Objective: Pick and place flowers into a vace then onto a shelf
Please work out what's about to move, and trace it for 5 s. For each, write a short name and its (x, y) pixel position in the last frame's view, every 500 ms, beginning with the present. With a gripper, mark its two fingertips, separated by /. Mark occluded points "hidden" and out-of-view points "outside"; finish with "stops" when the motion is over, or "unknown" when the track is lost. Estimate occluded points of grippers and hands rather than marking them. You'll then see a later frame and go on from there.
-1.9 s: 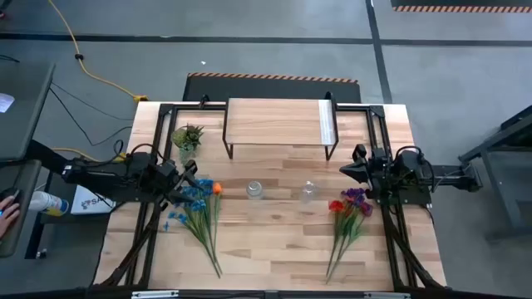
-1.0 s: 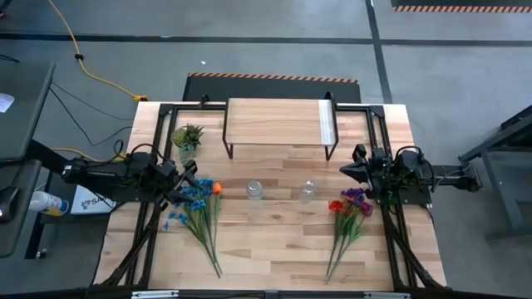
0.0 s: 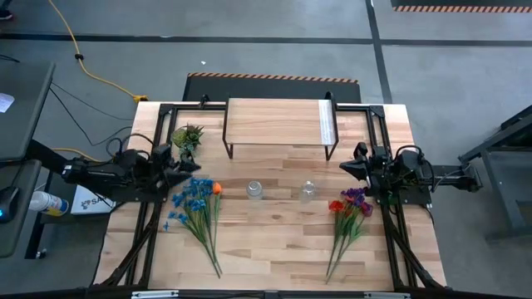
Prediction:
robot's left gripper: (200, 168)/(191, 176) (183, 145)/(174, 154) (173, 138)/(163, 148) (184, 141)/(179, 151) (195, 153)/(194, 163) (194, 150)/(195, 160) (192, 150)/(194, 160) (185, 153)/(187, 163) stops
robot's right gripper: (339, 164)/(339, 164) (361, 134)/(361, 134) (429, 134)/(429, 134) (453, 117)/(453, 117) (399, 123)/(399, 123) (381, 164)/(381, 164) (365, 214)/(365, 214) (357, 266)/(357, 266) (345, 270)/(345, 270) (338, 251)/(338, 251) (342, 254)/(342, 254)

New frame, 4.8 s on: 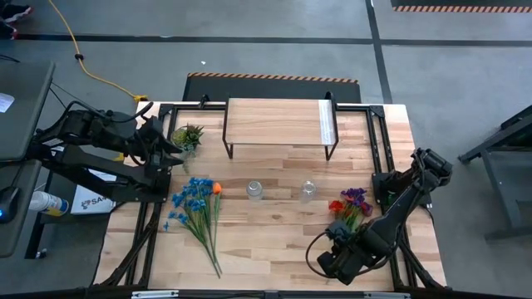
robot's right gripper: (338, 252)/(338, 252) (344, 255)/(344, 255) (337, 260)/(344, 256) (327, 256)/(336, 251) (321, 251)/(330, 246) (326, 258)/(335, 254) (327, 255)/(336, 251) (330, 253)/(339, 250) (329, 248)/(335, 246) stops

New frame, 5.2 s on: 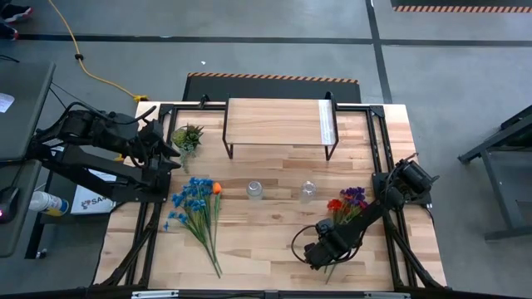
red flower bunch: (337, 229) (319, 228) (318, 231) (318, 234) (321, 247) (313, 246) (297, 242) (289, 238) (285, 231) (286, 202) (294, 180)
robot's right gripper: (327, 248)/(333, 246) (327, 248)/(328, 247) (328, 251)/(329, 251) (330, 263)/(330, 263) (340, 275)/(340, 275) (326, 274)/(326, 274) (310, 270)/(310, 270) (297, 268)/(297, 268) (294, 262)/(294, 262) (290, 233)/(290, 233) (293, 172)/(293, 172)

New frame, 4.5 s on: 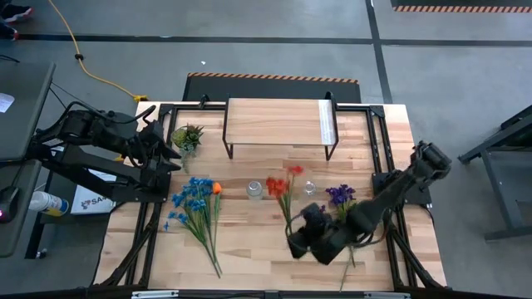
red flower bunch: (286, 202) (294, 180) (303, 159) (304, 164) (305, 170) (326, 157) (343, 146) (347, 143) (350, 139) (343, 146) (332, 157)
robot's left gripper: (182, 158)/(182, 169) (182, 157)/(182, 168) (182, 155)/(183, 166) (182, 156)/(183, 167) (182, 156)/(183, 167) (182, 157)/(183, 168) (182, 156)/(183, 166) (182, 155)/(184, 165) (182, 153)/(184, 163) (184, 151)/(187, 160) (185, 151)/(188, 160)
robot's right gripper: (290, 233)/(290, 233) (293, 172)/(293, 172) (297, 166)/(297, 166) (305, 180)/(305, 180) (300, 173)/(300, 173) (312, 164)/(312, 164) (331, 154)/(331, 154) (345, 144)/(345, 144) (338, 153)/(338, 153) (323, 164)/(323, 164) (314, 174)/(314, 174)

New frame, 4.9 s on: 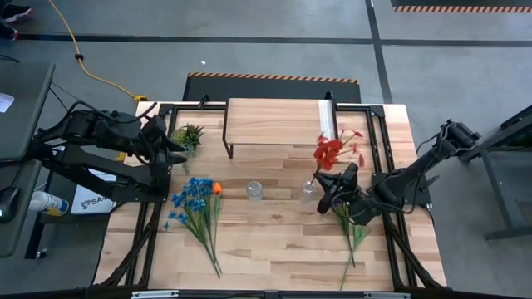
red flower bunch: (332, 157) (330, 159) (328, 161) (325, 165) (324, 165) (322, 167) (313, 174) (309, 181) (309, 184) (309, 187) (306, 188)
robot's right gripper: (314, 173)/(314, 173) (313, 175)/(313, 175) (313, 176)/(313, 176) (308, 182)/(308, 182) (308, 182)/(308, 182) (307, 183)/(308, 183) (305, 187)/(308, 184) (305, 192)/(307, 189) (307, 193)/(310, 189) (306, 200)/(308, 196) (306, 203)/(309, 198)

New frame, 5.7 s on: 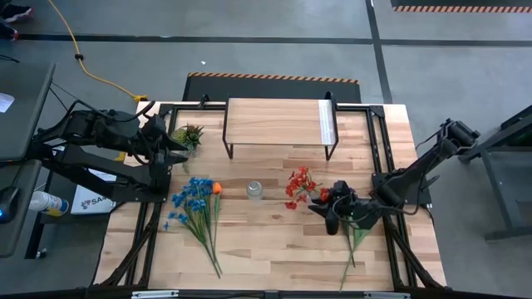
robot's right gripper: (309, 207)/(311, 202) (324, 234)/(326, 231) (343, 255)/(345, 254) (350, 249)/(353, 247) (362, 240)/(366, 237) (360, 233)/(364, 230) (359, 234)/(365, 231) (362, 230)/(370, 226) (359, 228)/(369, 224) (357, 239)/(366, 235) (358, 250)/(367, 246)

